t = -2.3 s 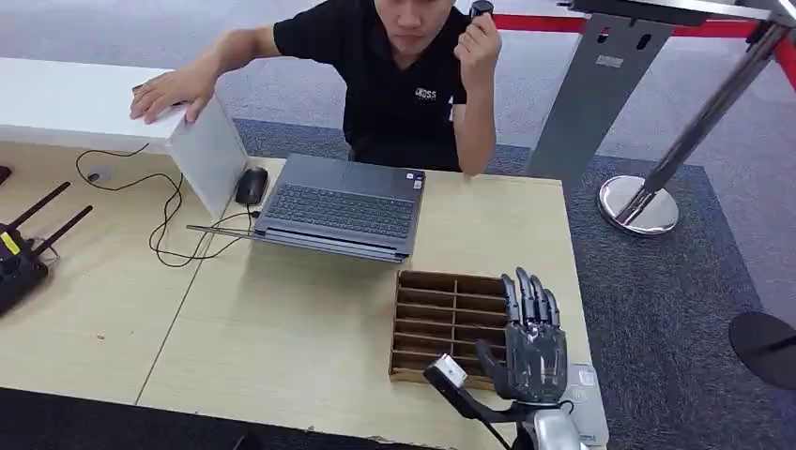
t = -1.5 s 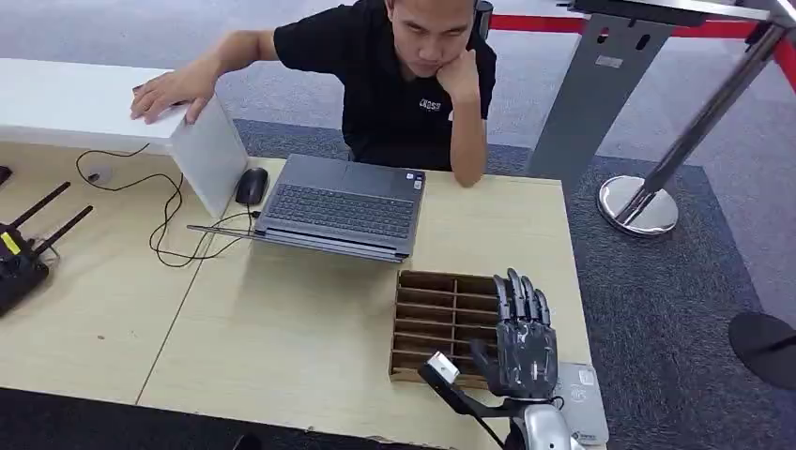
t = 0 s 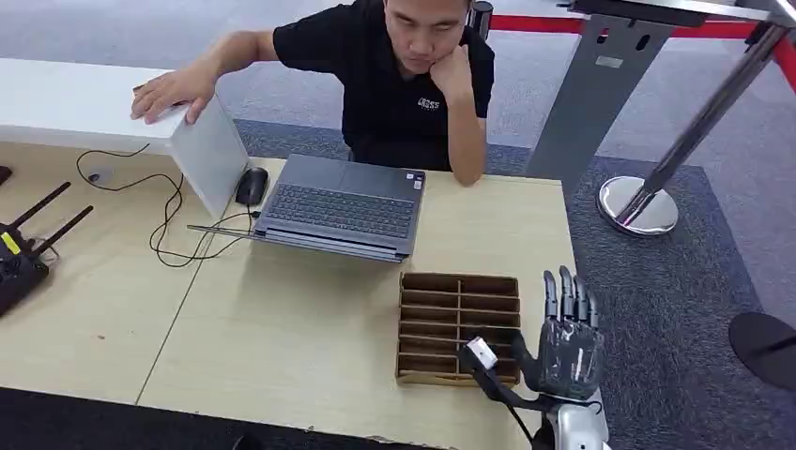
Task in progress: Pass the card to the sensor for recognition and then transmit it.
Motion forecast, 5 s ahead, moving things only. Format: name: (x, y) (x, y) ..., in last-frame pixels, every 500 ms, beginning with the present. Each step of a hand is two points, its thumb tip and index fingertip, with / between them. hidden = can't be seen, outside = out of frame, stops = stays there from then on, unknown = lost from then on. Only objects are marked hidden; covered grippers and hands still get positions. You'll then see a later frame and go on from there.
small tan card: (495, 326) (496, 318) (496, 315) (497, 318) (497, 322) (497, 319) (495, 314) (501, 310) (500, 305) (498, 299) (495, 295)
robot hand: (515, 332)/(547, 271) (509, 326)/(546, 264) (505, 323)/(544, 260) (504, 324)/(541, 261) (502, 325)/(538, 262) (497, 329)/(528, 267) (500, 335)/(529, 272) (502, 336)/(529, 273) (495, 333)/(521, 270) (487, 330)/(511, 267) (482, 332)/(505, 268)
human hand on the right: (456, 48)/(450, 51) (460, 45)/(452, 47) (469, 45)/(460, 49) (487, 53)/(479, 60) (505, 61)/(499, 70) (474, 42)/(466, 48) (499, 224)/(501, 237) (507, 296)/(518, 303) (500, 298)/(510, 307) (493, 292)/(498, 307) (504, 285)/(511, 298)

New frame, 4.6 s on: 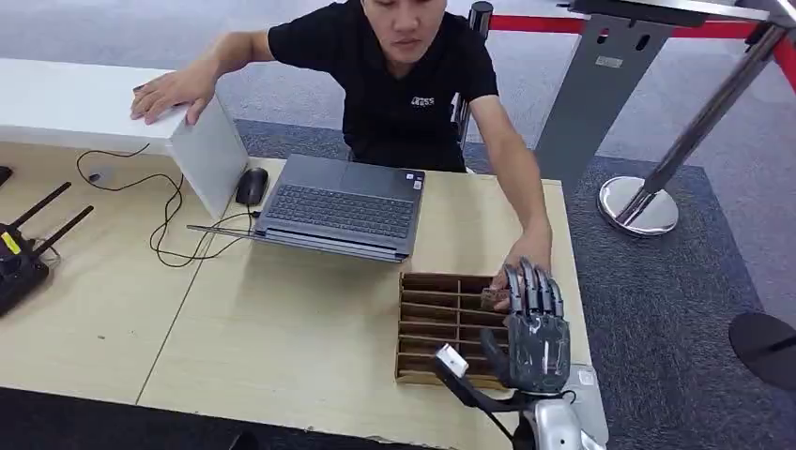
robot hand: (485, 329)/(509, 266) (481, 333)/(504, 269) (481, 333)/(504, 269) (479, 327)/(502, 263) (466, 321)/(489, 256) (450, 323)/(473, 256) (449, 319)/(476, 252) (448, 316)/(478, 249) (450, 319)/(478, 253) (453, 321)/(480, 257) (462, 317)/(491, 253)
human hand on the left: (190, 123)/(148, 122) (190, 123)/(148, 122) (190, 123)/(148, 122) (190, 123)/(148, 122) (190, 123)/(148, 122) (190, 123)/(148, 122) (190, 123)/(148, 122) (190, 123)/(148, 122) (190, 124)/(149, 122) (191, 125)/(150, 122) (223, 121)/(190, 121)
human hand on the right: (491, 291)/(496, 307) (507, 283)/(515, 296) (482, 125)/(478, 134) (461, 34)/(450, 43) (455, 41)/(443, 53) (459, 44)/(445, 54) (459, 44)/(445, 54) (459, 44)/(445, 55) (434, 19)/(422, 24) (417, 5)/(408, 8) (426, 52)/(421, 68)

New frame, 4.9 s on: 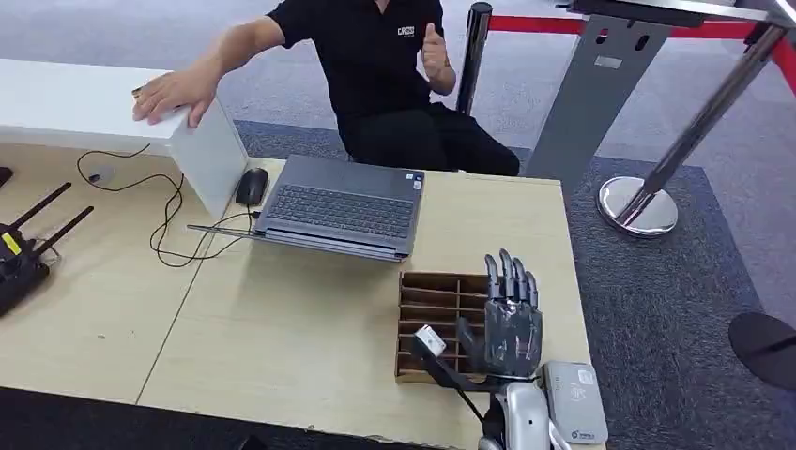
robot hand: (460, 318)/(489, 255) (468, 312)/(500, 247) (473, 308)/(505, 246) (480, 308)/(517, 247) (482, 305)/(519, 244) (479, 303)/(516, 241) (478, 303)/(513, 242) (480, 300)/(509, 246) (479, 302)/(509, 246) (475, 307)/(508, 245) (474, 311)/(506, 248)
human hand on the left: (192, 126)/(152, 122) (351, 102)/(342, 117) (343, 158)/(340, 167) (342, 158)/(341, 168) outside outside outside outside outside outside outside
human hand on the right: (430, 24)/(424, 41) (408, 165)/(408, 177) (423, 169)/(422, 181) outside outside outside outside outside outside outside outside

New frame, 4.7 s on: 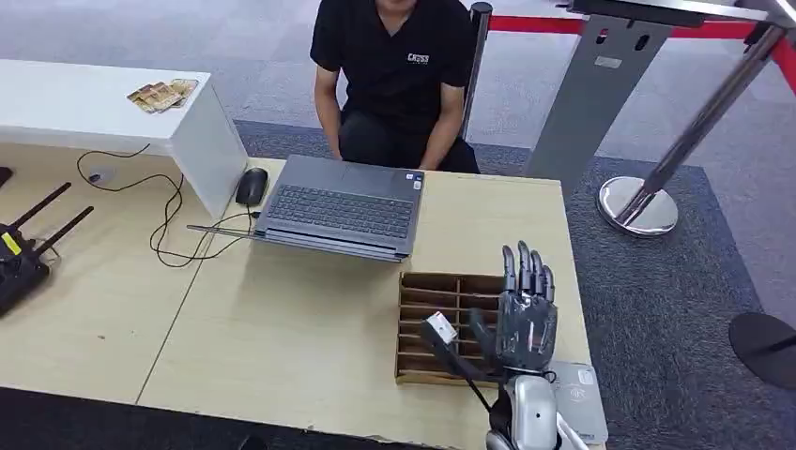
robot hand: (474, 308)/(506, 246) (475, 314)/(505, 249) (479, 312)/(510, 249) (488, 311)/(520, 246) (491, 305)/(527, 245) (494, 300)/(519, 258) (498, 296)/(510, 273) (499, 293)/(504, 281) (496, 297)/(507, 271) (492, 301)/(509, 262) (492, 301)/(510, 269)

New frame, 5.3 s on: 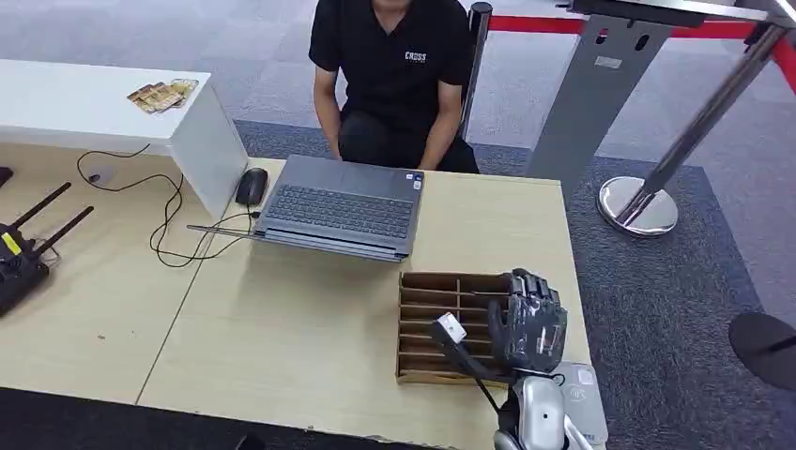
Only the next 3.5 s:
small tan card: (493, 296) (493, 296) (492, 293) (503, 286) (539, 269) (536, 262) (510, 256) (495, 255)
robot hand: (493, 301)/(510, 277) (494, 301)/(510, 281) (498, 297)/(503, 287) (509, 293)/(514, 283) (546, 283)/(548, 275) (544, 278)/(547, 271) (519, 273)/(522, 265) (506, 273)/(508, 265)
human hand on the right: outside outside outside outside (418, 149)/(414, 162) (442, 232)/(452, 248) (522, 236)/(505, 265) (531, 219)/(513, 255)

